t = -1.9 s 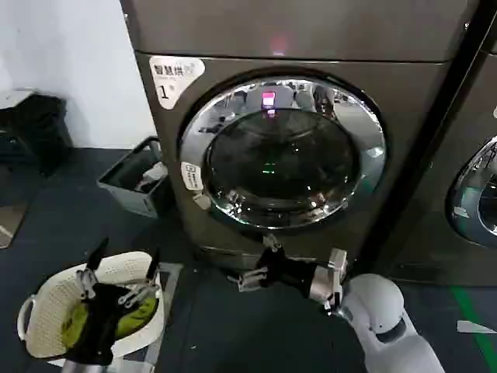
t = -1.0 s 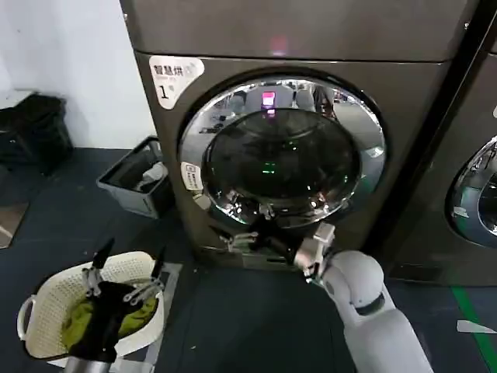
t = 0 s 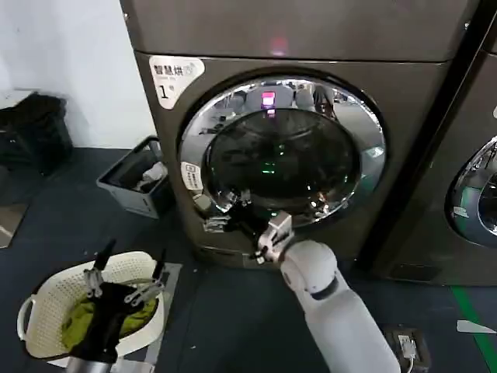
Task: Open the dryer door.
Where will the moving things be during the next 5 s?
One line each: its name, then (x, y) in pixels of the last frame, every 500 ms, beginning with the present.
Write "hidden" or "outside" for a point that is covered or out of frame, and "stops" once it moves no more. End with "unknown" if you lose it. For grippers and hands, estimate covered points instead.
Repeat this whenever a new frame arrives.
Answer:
round chrome-rimmed glass dryer door: (282, 153) (282, 153) (282, 153) (282, 153) (282, 152) (280, 152) (275, 154) (269, 156) (272, 162) (270, 169) (263, 178)
robot's left gripper: (132, 251) (133, 250) (133, 250) (134, 250) (134, 249) (134, 249) (135, 249) (133, 249) (125, 249) (110, 241) (94, 227)
robot's right gripper: (198, 193) (195, 193) (189, 189) (181, 185) (177, 182) (174, 179) (164, 187) (159, 200) (160, 207) (160, 223) (157, 250)

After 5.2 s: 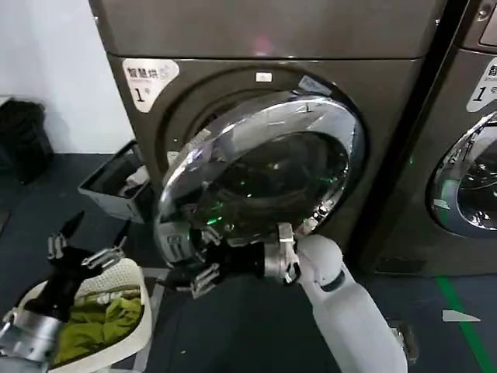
round chrome-rimmed glass dryer door: (260, 182) (264, 190) (272, 202) (285, 210) (296, 211) (294, 211) (295, 212) (299, 216) (309, 227) (324, 239) (348, 251)
robot's left gripper: (94, 221) (98, 213) (113, 210) (137, 205) (161, 201) (185, 206) (202, 213) (217, 224) (232, 235) (250, 251) (274, 270)
robot's right gripper: (158, 263) (175, 290) (197, 315) (214, 321) (228, 317) (251, 298) (292, 281) (343, 260) (415, 240) outside outside

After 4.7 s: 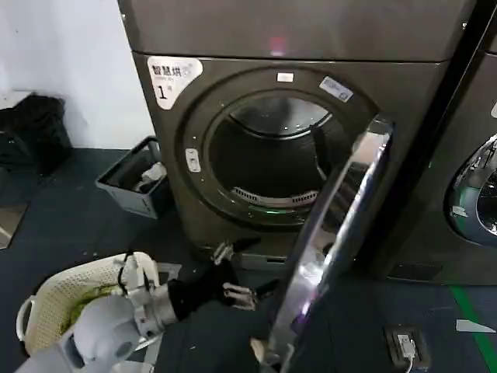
round chrome-rimmed glass dryer door: (330, 245) (360, 254) (389, 262) (416, 265) (436, 265) (449, 261) (461, 254) (465, 245) (467, 235) (467, 222) (464, 212)
robot's left gripper: (258, 257) (283, 277) (310, 292) (344, 301) (377, 300) (398, 285) (420, 272) (433, 260) (440, 251) (446, 242) (447, 236)

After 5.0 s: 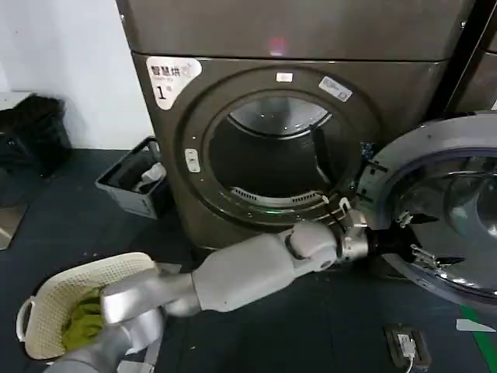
robot's left gripper: (447, 236) (435, 241) (407, 240) (364, 246) (299, 249) (228, 251) (158, 263) (113, 272) (90, 279) (62, 299) (42, 305)

